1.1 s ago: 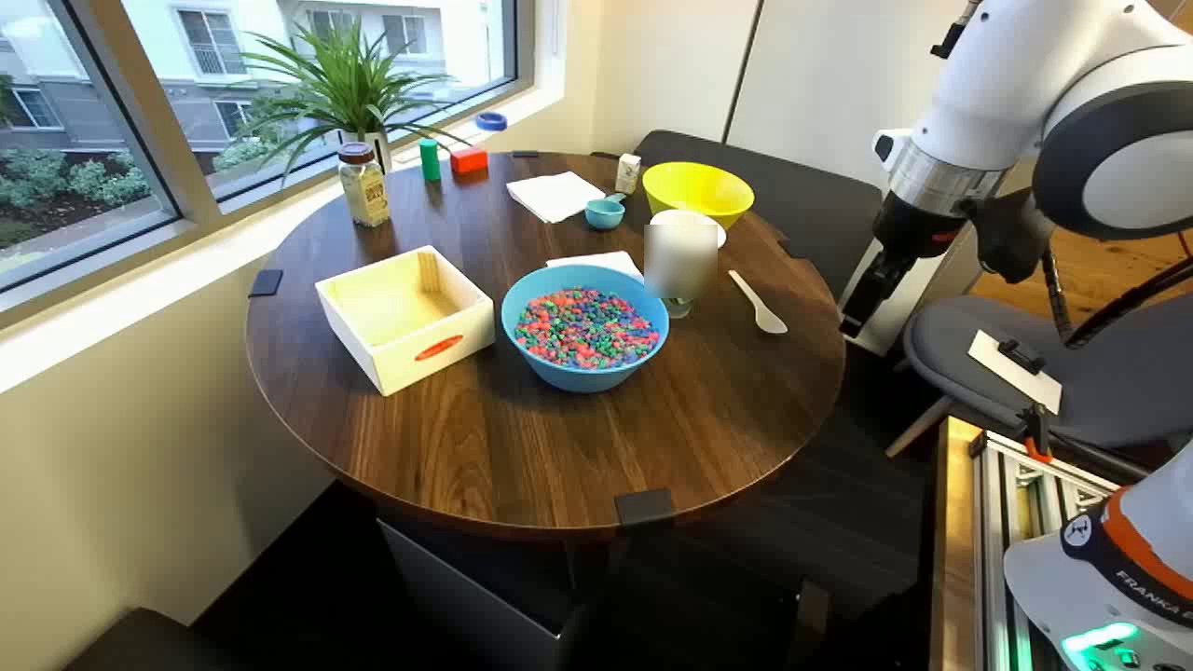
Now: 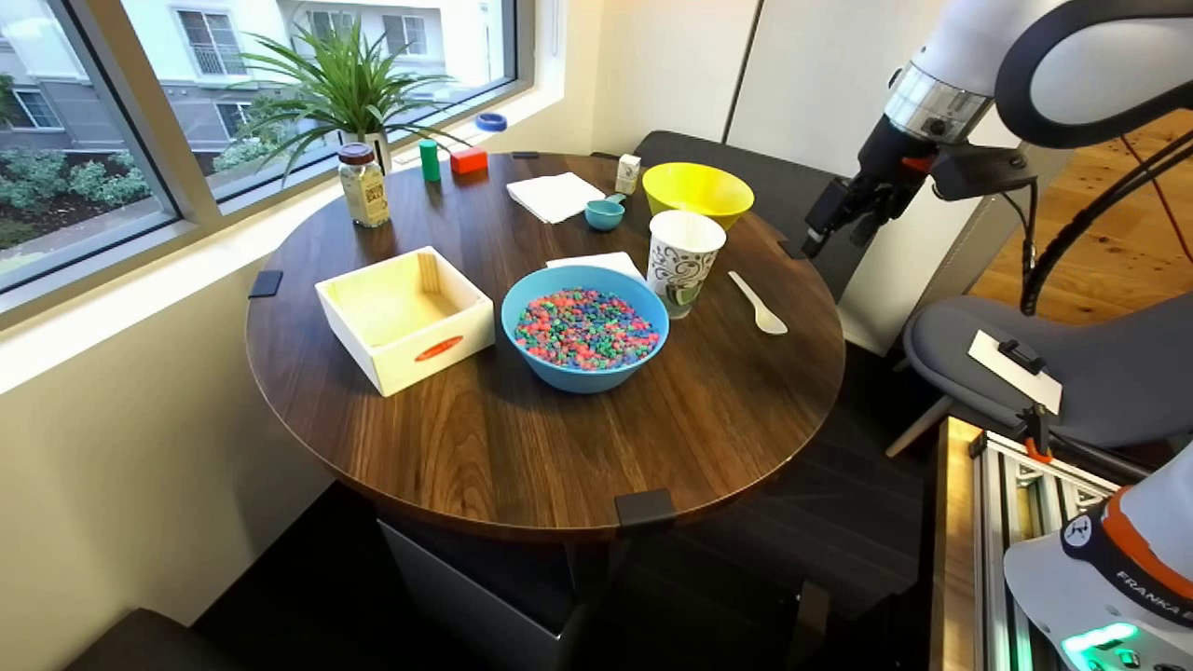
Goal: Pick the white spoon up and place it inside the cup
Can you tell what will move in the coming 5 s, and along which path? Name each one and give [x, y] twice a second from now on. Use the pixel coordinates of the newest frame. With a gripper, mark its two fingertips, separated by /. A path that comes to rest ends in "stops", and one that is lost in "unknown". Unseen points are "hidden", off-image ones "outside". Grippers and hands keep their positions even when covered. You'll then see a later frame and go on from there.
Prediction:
white plastic spoon: [759, 306] [759, 306] [759, 306] [759, 306] [759, 306] [764, 307] [768, 293] [786, 243] [779, 200] [750, 177] [724, 171]
gripper: [852, 242]/[809, 253] [815, 247]/[766, 251] [790, 257]/[740, 260] [772, 268]/[721, 272] [748, 278]/[723, 279] [740, 279]/[733, 279] [743, 264]/[736, 264] [762, 207]/[755, 208] [754, 152]/[747, 154] [725, 114]/[717, 116] [707, 100]/[698, 102]

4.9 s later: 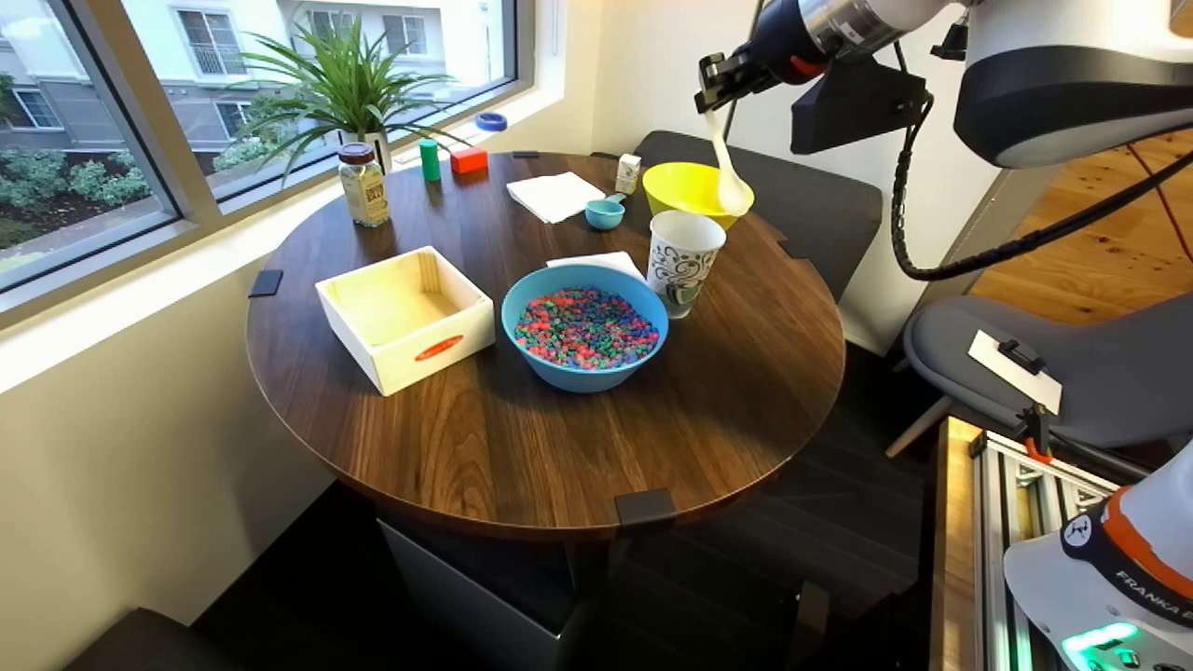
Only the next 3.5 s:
white plastic spoon: [727, 170] [705, 182] [686, 202] [681, 239] [699, 255] stops
gripper: [708, 101]/[700, 103] [688, 116]/[680, 118] [672, 130]/[664, 133] [679, 134]/[648, 143] [695, 129]/[635, 146] [716, 136]/[658, 148] [753, 143]/[699, 149] [775, 141]/[721, 145]

